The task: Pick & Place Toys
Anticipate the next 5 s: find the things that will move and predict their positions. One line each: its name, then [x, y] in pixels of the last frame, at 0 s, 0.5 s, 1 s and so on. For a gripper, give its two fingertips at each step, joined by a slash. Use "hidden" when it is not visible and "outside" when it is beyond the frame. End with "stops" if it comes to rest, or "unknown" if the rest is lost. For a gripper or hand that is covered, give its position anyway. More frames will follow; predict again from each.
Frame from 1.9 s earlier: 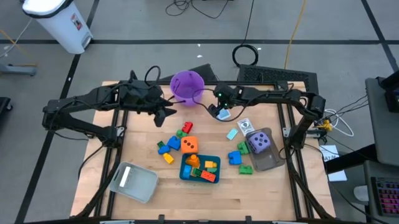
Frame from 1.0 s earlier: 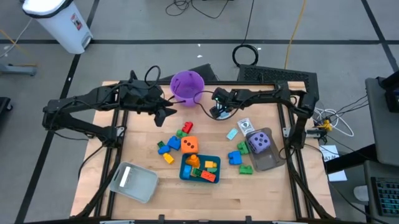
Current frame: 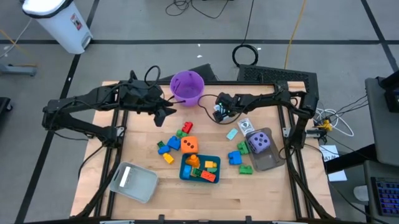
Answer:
light blue card box: [221, 111] [220, 109] [218, 104] [214, 107] [214, 108] [214, 109] [214, 107] [198, 106] [168, 129] [134, 167] [124, 177]
robot's left gripper: [173, 105]/[177, 110] [173, 105]/[177, 111] [174, 105]/[176, 110] [188, 100]/[191, 103] [205, 106]/[210, 109] [210, 106]/[213, 108] [210, 105]/[211, 106] [198, 96]/[199, 97] [158, 122]/[158, 123] [134, 160]/[136, 162] [123, 168]/[125, 171]
robot's right gripper: [218, 117]/[230, 111] [219, 116]/[228, 112] [215, 112]/[223, 106] [211, 112]/[216, 103] [211, 117]/[217, 106] [213, 118]/[218, 107] [213, 117]/[218, 105] [220, 105]/[225, 93] [223, 100]/[229, 89] [222, 108]/[228, 100] [221, 111]/[227, 104]

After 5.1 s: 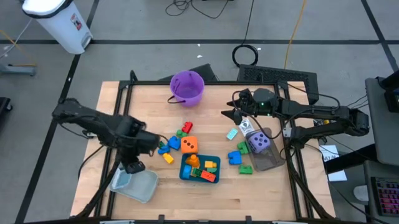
light blue card box: [123, 177] [126, 178] [128, 178] [130, 179] [138, 180] [147, 182] [150, 183] stops
robot's left gripper: [123, 171]/[125, 173] [126, 172]/[128, 174] [134, 176]/[136, 178] [133, 176]/[135, 178] [132, 174]/[136, 178] [131, 174]/[136, 178] [152, 158]/[154, 163] [182, 128]/[185, 134] [183, 121]/[189, 125] [183, 124]/[191, 130] [183, 123]/[191, 129]

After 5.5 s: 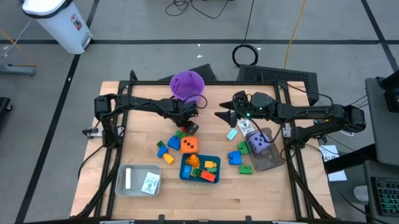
red toy block: [186, 128] [186, 128] [186, 128] [195, 113] [205, 100] [209, 99] [210, 100] [211, 102] [212, 103] [212, 110] [207, 132]
robot's left gripper: [185, 125]/[190, 129] [187, 127]/[189, 129] [187, 126]/[189, 127] [193, 112]/[195, 113] [203, 97]/[204, 99] [207, 97]/[208, 99] [207, 98]/[208, 99] [210, 102]/[211, 104] [211, 100]/[211, 103] [208, 91]/[206, 96] [179, 77]/[172, 86]
robot's right gripper: [215, 112]/[219, 104] [215, 112]/[219, 104] [215, 112]/[219, 104] [214, 107]/[217, 100] [215, 101]/[217, 94] [209, 106]/[209, 99] [209, 105]/[209, 99] [208, 105]/[208, 102] [208, 107]/[208, 104] [209, 108]/[208, 104] [204, 128]/[204, 121]

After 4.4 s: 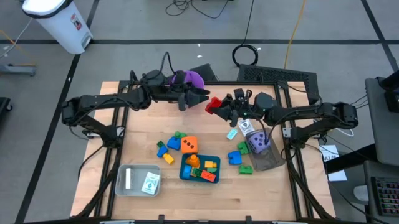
red toy block: [213, 105] [208, 128] [202, 150] [202, 160] stops
robot's left gripper: [210, 92]/[209, 97] [188, 80]/[181, 88] [156, 77]/[147, 88] [161, 89]/[154, 99] [163, 93]/[157, 103] [166, 100]/[160, 109] [166, 101]/[161, 110] [166, 99]/[162, 109] [168, 92]/[166, 102] [176, 96]/[175, 106] [177, 98]/[175, 108]
robot's right gripper: [209, 108]/[209, 104] [205, 122]/[205, 116] [197, 159]/[198, 153] [207, 171]/[208, 164] [205, 165]/[207, 158] [196, 165]/[198, 158] [174, 143]/[174, 139] [186, 133]/[184, 127] [217, 120]/[213, 109] [229, 131]/[222, 124] [236, 138]/[229, 131]

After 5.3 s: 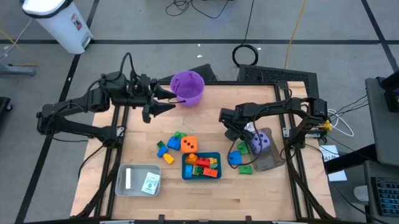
light blue toy block: hidden hidden hidden hidden [203, 142] [200, 157] [203, 158] stops
dark grey tray: [265, 150] [270, 155] [271, 167] stops
purple die: [259, 142] [262, 149] [266, 160] stops
robot's right gripper: [237, 138]/[230, 131] [234, 138]/[227, 131] [233, 137]/[228, 132] [222, 132]/[219, 127] [202, 145]/[201, 139] [199, 162]/[199, 157] [204, 163]/[204, 156] [208, 157]/[208, 148] [247, 153]/[248, 146] [275, 164]/[276, 161] [277, 171]/[277, 171]

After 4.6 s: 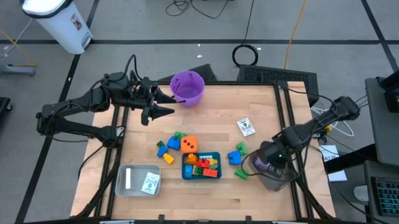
purple die: [266, 160] [264, 161] [256, 157] stops
robot's left gripper: [177, 101]/[175, 111] [177, 101]/[175, 110] [177, 101]/[175, 110] [177, 100]/[175, 109] [177, 99]/[175, 108] [172, 103]/[174, 112] [174, 117]/[177, 127] [176, 126]/[177, 135] [178, 130]/[178, 139] stops
robot's right gripper: [279, 165]/[280, 163] [277, 171]/[277, 171] [263, 168]/[263, 168] [264, 168]/[264, 168] [242, 148]/[242, 148] [220, 131]/[220, 131] [216, 113]/[216, 112] [220, 112]/[219, 107] stops

